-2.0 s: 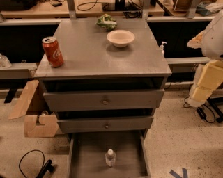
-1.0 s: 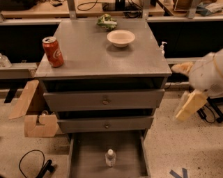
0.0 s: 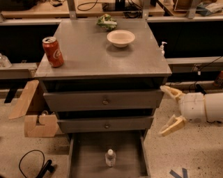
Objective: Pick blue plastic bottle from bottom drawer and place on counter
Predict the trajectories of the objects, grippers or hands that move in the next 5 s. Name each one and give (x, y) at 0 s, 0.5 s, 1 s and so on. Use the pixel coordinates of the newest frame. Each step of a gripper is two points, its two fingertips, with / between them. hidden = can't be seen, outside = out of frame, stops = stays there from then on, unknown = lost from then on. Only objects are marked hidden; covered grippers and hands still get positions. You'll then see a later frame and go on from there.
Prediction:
robot gripper: (161, 87)/(159, 135) (151, 103)/(148, 146) (143, 116)/(138, 156) (141, 120)/(136, 159) (139, 125)/(134, 162) (133, 128)/(127, 163) (123, 132)/(119, 165) (118, 137)/(114, 169) (114, 140)/(111, 171) (110, 145)/(107, 167) (105, 149)/(103, 163)

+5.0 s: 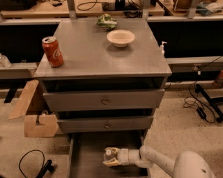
clear plastic bottle with white cap: (109, 158) (109, 160) (117, 160) (129, 153) (143, 134) (154, 106) (157, 97) (158, 90) (163, 66) (167, 43) (169, 34)
robot gripper: (105, 149)/(103, 163) (105, 152)/(103, 164) (113, 151)/(113, 164) (125, 143)/(125, 156) (140, 123)/(139, 137) (151, 95)/(149, 108) (154, 86)/(151, 98) (156, 80)/(153, 91) (160, 54)/(157, 64) (164, 32)/(161, 41) (165, 24)/(162, 32)

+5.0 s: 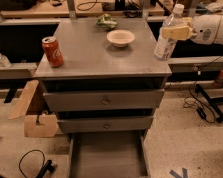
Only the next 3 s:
clear plastic bottle with white cap: (169, 34) (168, 38) (163, 44) (163, 44) (162, 43) stops
robot gripper: (165, 24)/(162, 32) (164, 28)/(161, 36) (160, 34)/(156, 41) (159, 34)/(156, 41) (158, 34)/(155, 41) (158, 33)/(155, 42) (159, 31)/(158, 48)

